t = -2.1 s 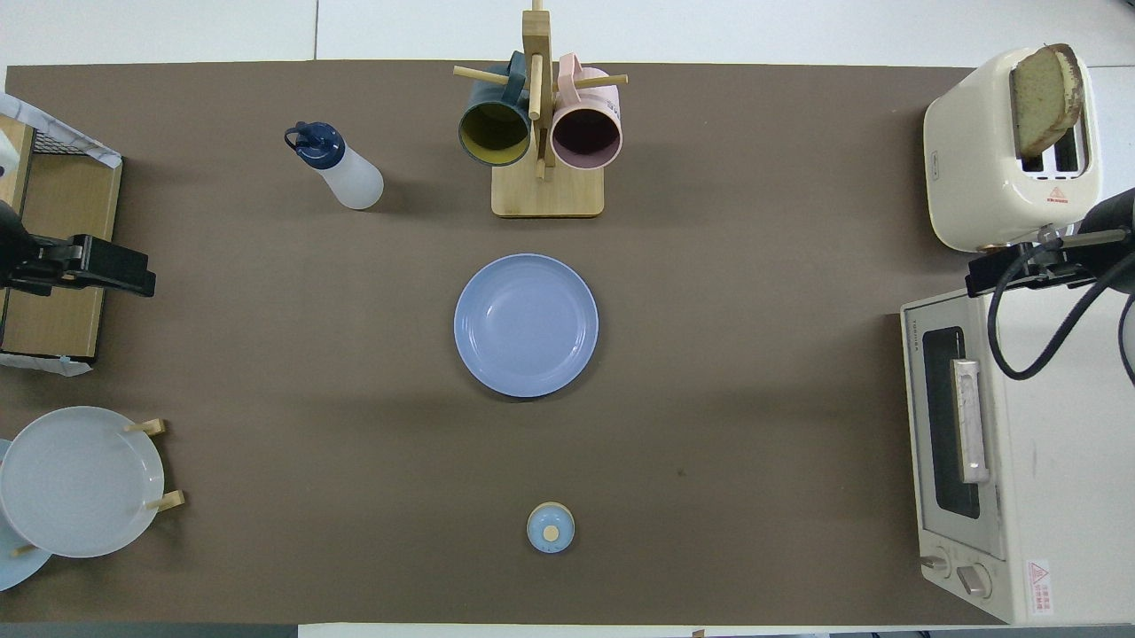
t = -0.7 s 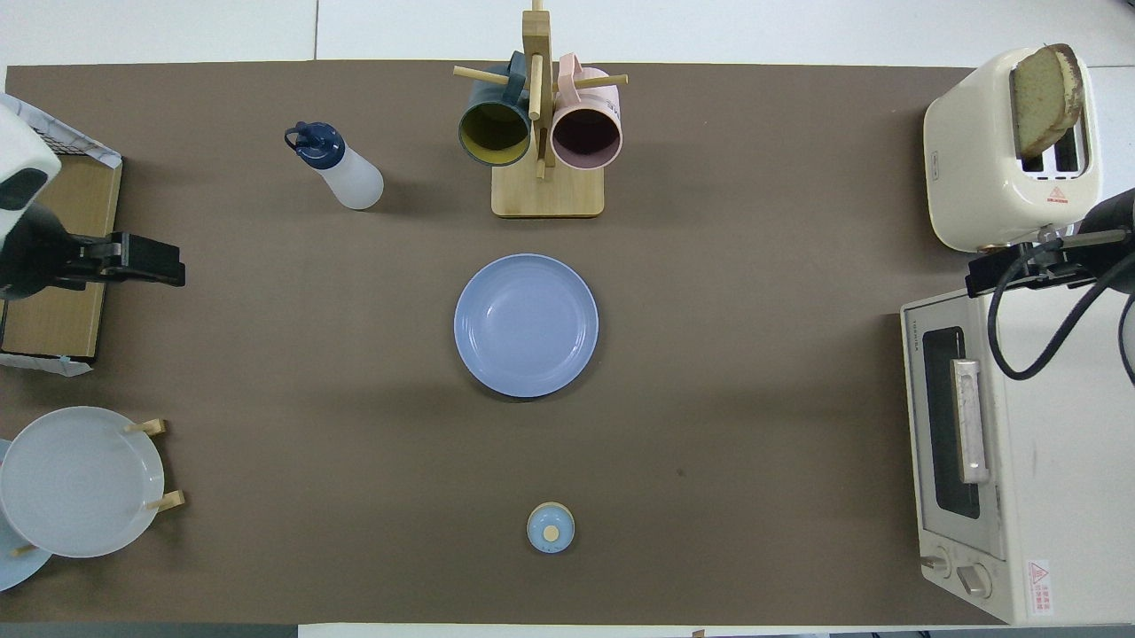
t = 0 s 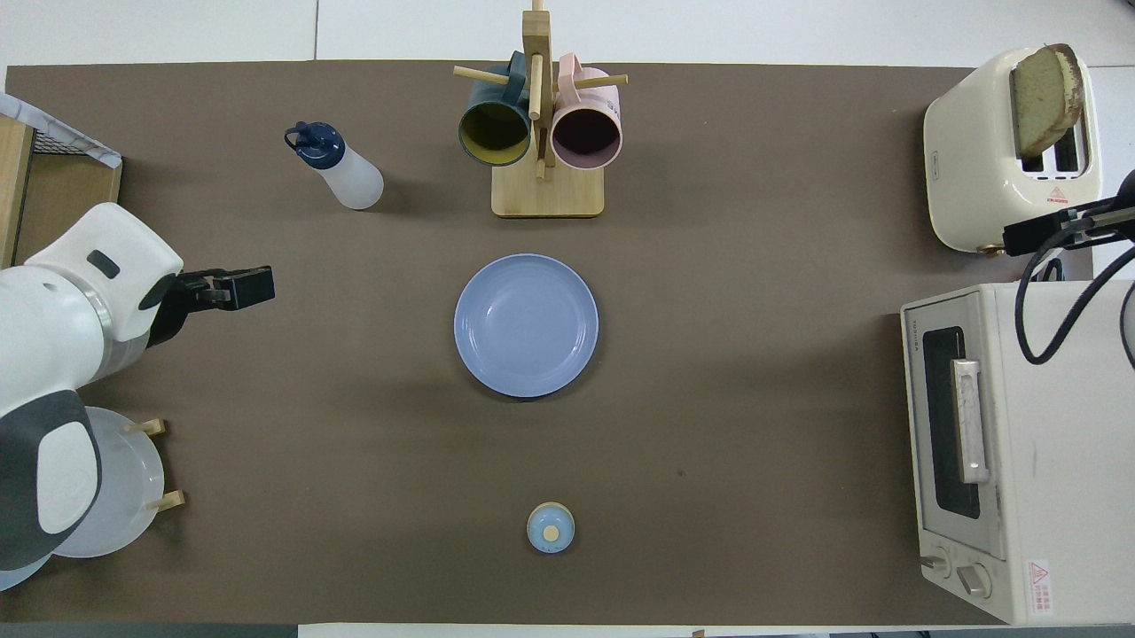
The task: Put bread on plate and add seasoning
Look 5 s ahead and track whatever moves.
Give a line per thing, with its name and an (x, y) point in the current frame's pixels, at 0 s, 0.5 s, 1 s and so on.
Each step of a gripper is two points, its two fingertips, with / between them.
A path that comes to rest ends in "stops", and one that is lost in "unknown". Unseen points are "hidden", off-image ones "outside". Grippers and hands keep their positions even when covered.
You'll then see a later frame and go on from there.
slice of bread: (1046, 105) (1046, 105) (1046, 105) (1046, 105) (1044, 105) (1036, 104) (986, 111) (847, 178) (667, 291) (535, 346) (512, 342)
robot's left gripper: (262, 273)/(180, 276) (312, 288)/(237, 287) (343, 288)/(276, 285) (369, 277)/(307, 277) (370, 252)/(309, 255) (376, 227)/(316, 232) (369, 203)/(309, 209) (362, 181)/(300, 186) (370, 170)/(308, 174) stops
robot's right gripper: (1111, 223)/(1012, 242) outside/(1051, 132) (1121, 81)/(1031, 105) (1113, 74)/(1038, 93) (1069, 82)/(1057, 86) (1079, 78)/(1072, 81) (1025, 74)/(1017, 78) (855, 148)/(848, 152) (678, 284)/(672, 287) (536, 349)/(530, 351) (517, 340)/(512, 342)

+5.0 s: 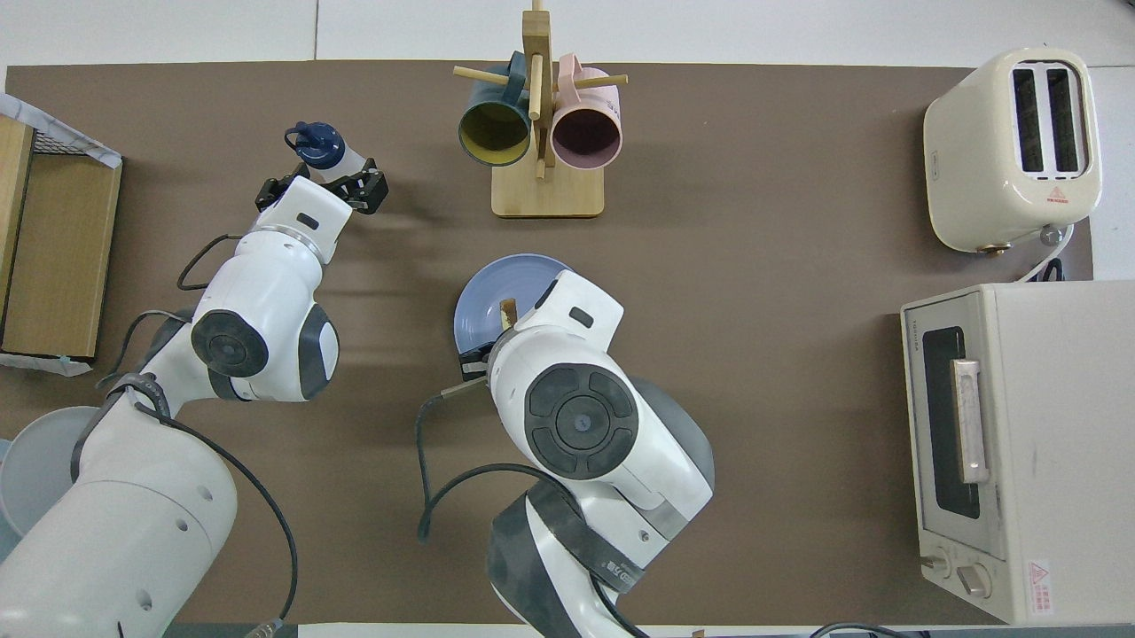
slice of bread: (511, 342) (520, 337) (534, 342) (548, 343) (559, 335) (562, 335) (568, 334) stops
seasoning bottle with blue cap: (339, 168) (339, 168) (339, 168) (339, 168) (339, 167) (337, 162) (333, 156) (318, 125) (296, 105) (263, 132) (251, 227)
robot's left gripper: (368, 162)/(306, 167) (372, 160)/(310, 165) (372, 156)/(310, 160) (373, 156)/(311, 161) (371, 156)/(314, 160) (358, 152)/(326, 154) (348, 146)/(321, 148) (331, 116)/(302, 116) (316, 103)/(285, 101) (279, 131)/(244, 121) (281, 257)/(252, 231)
robot's right gripper: (516, 341)/(511, 342) (535, 327)/(530, 328) (565, 335)/(560, 336) (591, 321)/(586, 321) (599, 319)/(590, 320) (615, 323)/(580, 325) (639, 291)/(589, 292) (643, 285)/(574, 288) (638, 262)/(562, 254) (633, 262)/(550, 250) (615, 290)/(525, 270)

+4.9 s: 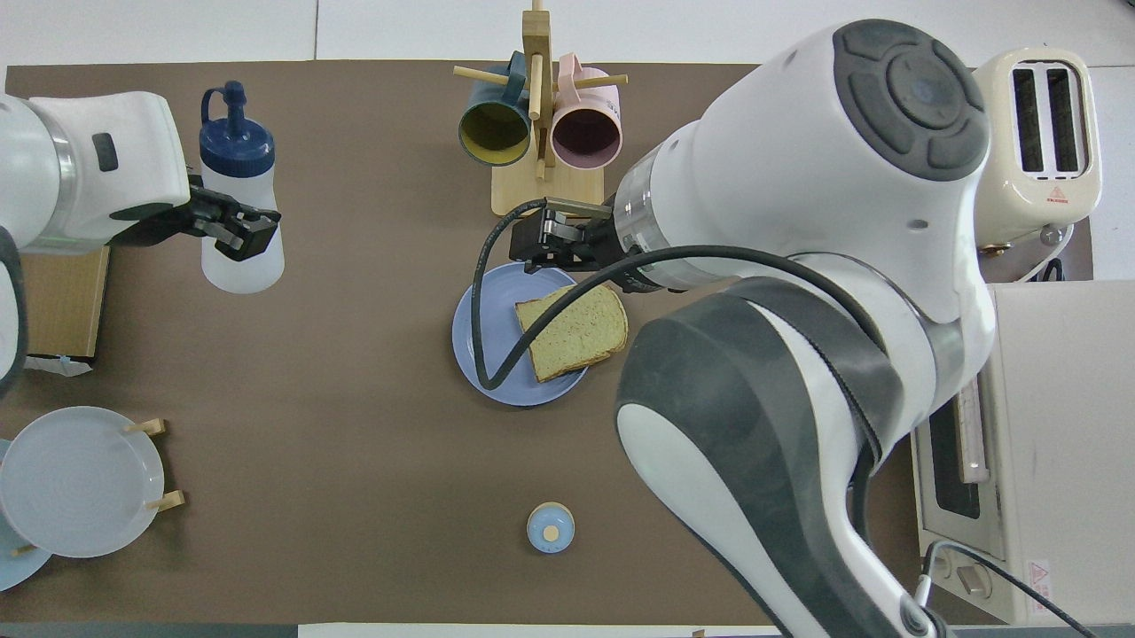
seasoning bottle with blue cap: (239, 198) (285, 313) (301, 341) (309, 358) stops
robot's left gripper: (269, 219)/(237, 198) (308, 335)/(287, 300) (313, 370)/(302, 332) (327, 382)/(320, 344) stops
robot's right gripper: (624, 279)/(535, 262) (588, 321)/(495, 292) (550, 365)/(455, 326) (450, 359)/(367, 329) (415, 344)/(350, 326) (417, 317)/(366, 300) (405, 311)/(360, 297) (397, 311)/(364, 301) (390, 318)/(360, 309) (383, 312)/(375, 309) (383, 309)/(378, 308)

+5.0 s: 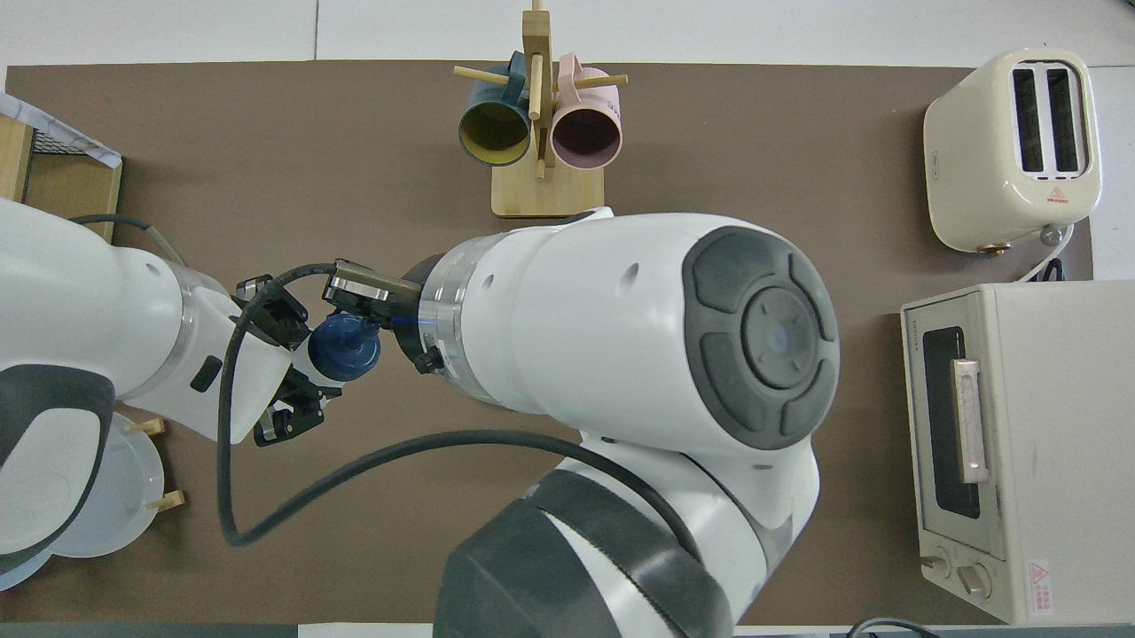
seasoning bottle with blue cap: (309, 363) (309, 358) (319, 362) (319, 362) (319, 362) (321, 362) (343, 368) (394, 380) (422, 385) (451, 386) (472, 385)
robot's left gripper: (329, 390)/(323, 351) (329, 385)/(322, 347) (331, 388)/(325, 350) (332, 389)/(326, 350) (332, 389)/(326, 351) (332, 390)/(326, 351) (346, 394)/(338, 355) (388, 401)/(379, 363) (413, 397)/(406, 361) (446, 397)/(443, 364) (458, 393)/(458, 361)
robot's right gripper: (383, 309)/(378, 307) (386, 299)/(381, 297) (414, 281)/(409, 280) (413, 278)/(404, 274) (481, 285)/(398, 261) (671, 251)/(580, 245) (880, 257)/(786, 256) (1067, 286)/(966, 289) (1080, 313)/(978, 316) (1094, 305)/(992, 307) (1092, 302)/(990, 304)

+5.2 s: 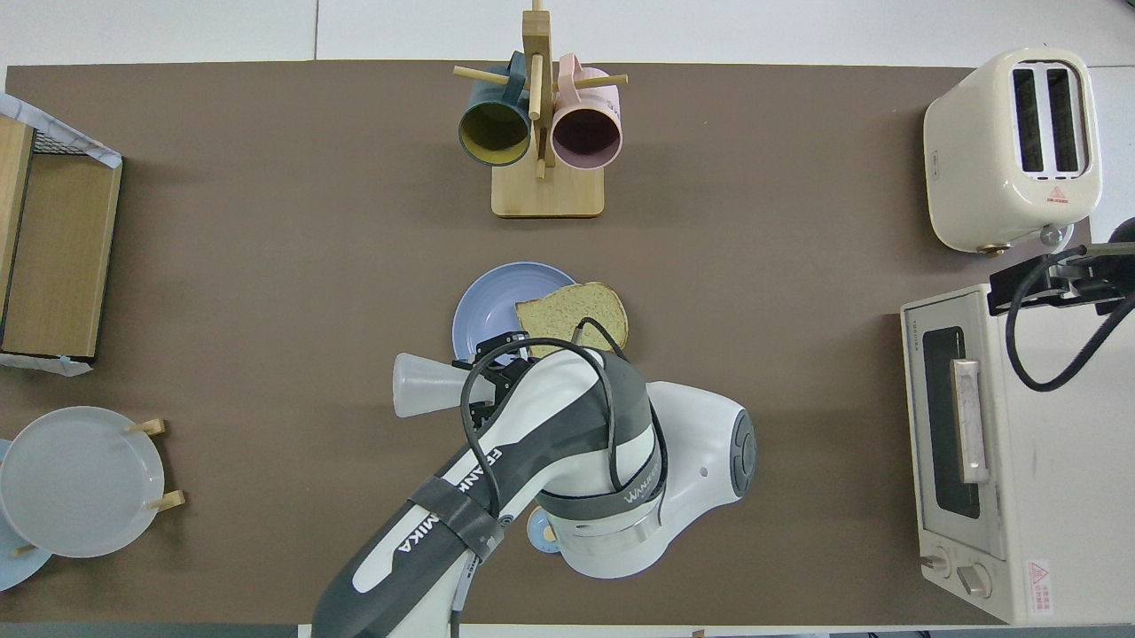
seasoning bottle with blue cap: (479, 385) (466, 388) (454, 384) (439, 354) (443, 345) (484, 384) (443, 342) (395, 290) (462, 346) (451, 341) (388, 294)
robot's left gripper: (455, 395)/(456, 363) (442, 396)/(443, 364) (435, 396)/(438, 365) (418, 348)/(423, 317) (412, 332)/(419, 301) (488, 404)/(499, 373) (434, 350)/(441, 318) (361, 285)/(364, 252) (449, 345)/(458, 314) (463, 368)/(472, 337) (367, 299)/(369, 267)

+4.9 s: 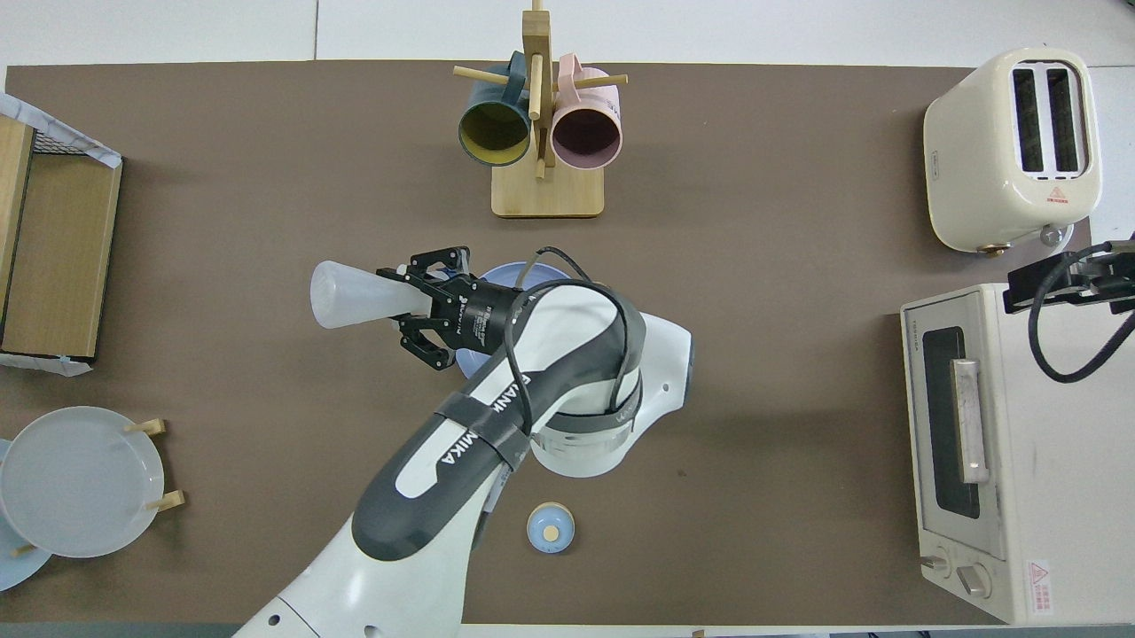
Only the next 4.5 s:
seasoning bottle with blue cap: (394, 298) (337, 264) (240, 223) (208, 200) (183, 180) (175, 154) (184, 152) (209, 163) (240, 179) (275, 188)
robot's left gripper: (377, 305)/(379, 273) (323, 273)/(319, 239) (229, 255)/(211, 218) (197, 226)/(168, 193) (199, 195)/(166, 167) (196, 169)/(161, 147) (212, 157)/(175, 145) (221, 156)/(184, 148) (264, 172)/(230, 166) (300, 181)/(268, 177)

